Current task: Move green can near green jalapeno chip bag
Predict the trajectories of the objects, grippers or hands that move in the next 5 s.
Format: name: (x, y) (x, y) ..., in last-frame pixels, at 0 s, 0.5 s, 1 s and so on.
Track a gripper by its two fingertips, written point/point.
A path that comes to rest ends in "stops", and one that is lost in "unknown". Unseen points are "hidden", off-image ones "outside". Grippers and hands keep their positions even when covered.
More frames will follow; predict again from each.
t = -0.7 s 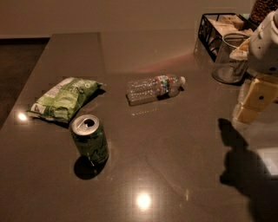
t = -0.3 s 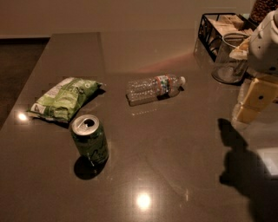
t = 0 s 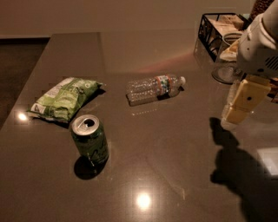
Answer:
green soda can: (90, 140) (90, 140) (90, 140) (90, 140) (90, 140) (90, 140) (90, 138) (90, 133) (87, 124) (81, 116) (77, 111)
robot gripper: (227, 127)/(221, 57) (198, 131)/(192, 66) (167, 141)/(159, 76) (137, 151)/(127, 85) (109, 160)/(101, 93) (90, 174)/(82, 102) (82, 161)/(77, 109) (78, 143)/(76, 112) (74, 132)/(72, 103) (67, 124)/(66, 96) (63, 119)/(63, 91)

